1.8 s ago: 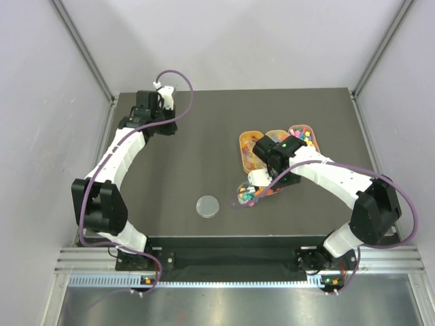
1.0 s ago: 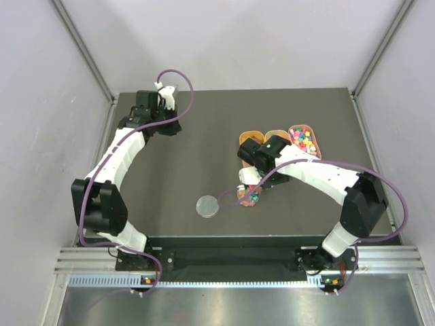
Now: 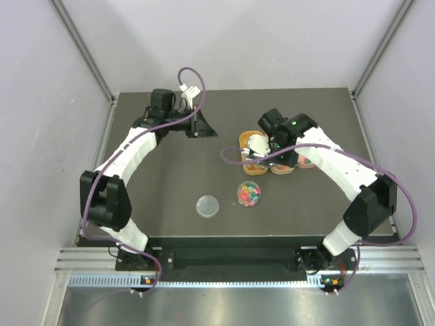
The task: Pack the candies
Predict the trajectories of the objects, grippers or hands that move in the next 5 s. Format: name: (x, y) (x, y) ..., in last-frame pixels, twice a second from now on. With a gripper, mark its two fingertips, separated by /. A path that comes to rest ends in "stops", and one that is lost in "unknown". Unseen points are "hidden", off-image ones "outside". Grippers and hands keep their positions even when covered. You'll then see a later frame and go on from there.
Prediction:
metal scoop: (261, 158) (247, 146) (249, 146) (259, 150) (266, 158) (269, 167) (266, 166) (262, 165) (260, 166) stops
robot's left gripper: (218, 135)/(218, 135) (237, 139)/(237, 139) (240, 140)/(240, 140) (235, 131)/(240, 132) (207, 125)/(217, 127) (210, 136)/(219, 137) (213, 151)/(221, 151) (211, 159)/(219, 159) (212, 154)/(221, 155) (213, 151)/(222, 152) (213, 150)/(222, 151)
robot's right gripper: (290, 165)/(291, 163) (274, 154)/(275, 153) (264, 143)/(265, 141) (266, 143)/(266, 142) (279, 157)/(280, 156) (274, 166)/(275, 166) (269, 167)/(270, 166) (264, 167)/(266, 167) (265, 176)/(266, 176) (260, 173)/(262, 172) (266, 178)/(267, 178)

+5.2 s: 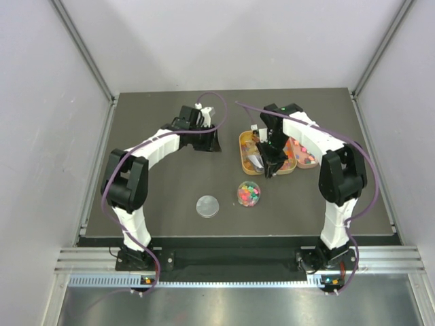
metal scoop: (259, 164) (260, 160) (258, 145) (250, 145) (253, 145) (258, 148) (268, 160) (267, 163) (263, 162) (267, 160) (273, 158)
orange tray of pale gummy candies: (254, 153) (254, 153) (254, 153) (254, 153) (254, 153) (254, 153) (254, 153) (254, 153) (254, 153) (257, 151) (262, 150)
beige tray of bright gummy candies: (281, 152) (281, 152) (281, 152) (281, 152) (281, 152) (281, 152) (281, 152) (281, 152) (281, 152) (285, 152) (290, 151)
robot's left gripper: (212, 150)/(221, 150) (209, 145)/(218, 147) (222, 130)/(222, 130) (238, 128)/(238, 128) (242, 136)/(242, 136) (242, 132)/(242, 132) (212, 122)/(212, 122) (210, 138)/(210, 138) (226, 157)/(226, 157) (242, 158)/(242, 158) (253, 162)/(253, 162)
robot's right gripper: (268, 177)/(269, 177) (268, 176)/(270, 176) (268, 160)/(269, 159) (260, 161)/(262, 160) (260, 142)/(261, 141) (264, 146)/(265, 145) (278, 158)/(280, 157) (270, 162)/(272, 161) (266, 163)/(268, 163) (269, 163)/(270, 162) (278, 164)/(280, 163)

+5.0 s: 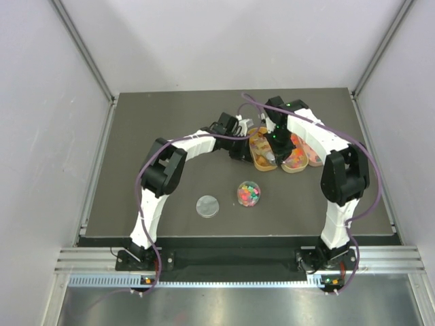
metal scoop: (273, 158) (272, 155) (271, 154) (271, 154) (270, 154) (268, 154) (267, 154) (266, 153) (264, 151) (264, 149) (268, 148)
robot's left gripper: (253, 162)/(253, 162) (251, 160)/(251, 160) (230, 117)/(230, 117) (248, 126)/(248, 126) (257, 128)/(257, 128) (258, 132)/(258, 132) (258, 133)/(258, 133) (252, 129)/(253, 129) (230, 104)/(231, 104) (221, 105)/(221, 105) (207, 102)/(207, 102)
robot's right gripper: (279, 164)/(280, 163) (276, 156)/(277, 156) (275, 157)/(276, 157) (275, 158)/(277, 157) (276, 159)/(277, 158) (273, 162)/(274, 161) (272, 164)/(273, 163) (273, 165)/(274, 165) (272, 166)/(274, 166) (273, 167)/(274, 166) (279, 155)/(280, 154)

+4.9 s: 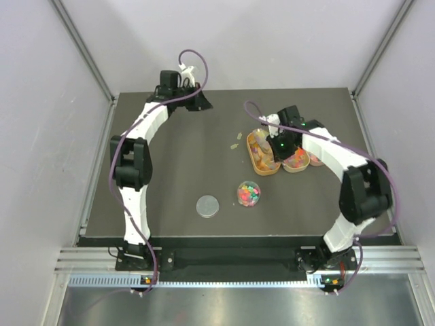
metal scoop: (266, 143) (274, 161) (277, 180) (268, 184) (261, 188) (266, 191) (295, 197) (316, 197) (323, 191) (324, 190) hidden
robot's left gripper: (212, 106)/(212, 106) (202, 105)/(203, 105) (195, 117)/(196, 117) (191, 122)/(192, 122) (191, 127)/(191, 127) (192, 126)/(193, 126) (192, 126)/(193, 126) (186, 123)/(190, 123) (184, 121)/(189, 121) (180, 116)/(190, 117) (151, 137)/(167, 136)
robot's right gripper: (277, 160)/(278, 159) (288, 172)/(289, 171) (299, 180)/(300, 179) (291, 184)/(291, 182) (290, 178)/(290, 176) (296, 175)/(295, 174) (323, 185)/(323, 184) (336, 209)/(337, 208) (334, 203)/(340, 198) (332, 169)/(342, 154) (257, 186)/(252, 163)

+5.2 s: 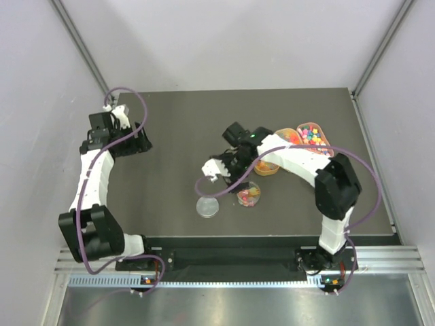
round silver jar lid: (207, 206) (207, 206) (207, 206) (207, 207) (207, 208) (207, 209) (211, 202) (226, 188) (245, 184) (250, 190) (250, 190)
robot's left gripper: (134, 150)/(152, 146) (128, 156)/(146, 152) (130, 159)/(148, 155) (131, 161)/(149, 157) (132, 162)/(150, 157) (133, 163)/(151, 158) (134, 162)/(151, 158) (146, 159)/(161, 156) (174, 155)/(189, 159) stops
robot's right gripper: (234, 193)/(222, 173) (220, 212)/(202, 198) (217, 209)/(199, 195) (218, 211)/(200, 197) (219, 213)/(201, 199) (216, 215)/(198, 202) (215, 212)/(200, 200) (226, 189)/(215, 172) (250, 193)/(244, 174) (252, 197)/(246, 178) (253, 198)/(247, 180)

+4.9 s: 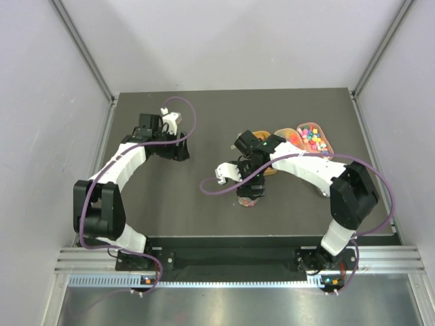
robot's right gripper: (252, 197)/(247, 179) (252, 199)/(247, 180) (254, 202)/(248, 180) (255, 202)/(250, 180) (254, 198)/(249, 176) (255, 192)/(251, 175) (254, 191)/(254, 191) (253, 196)/(253, 196) (247, 185)/(247, 185) (250, 189)/(250, 189) (254, 194)/(254, 193)

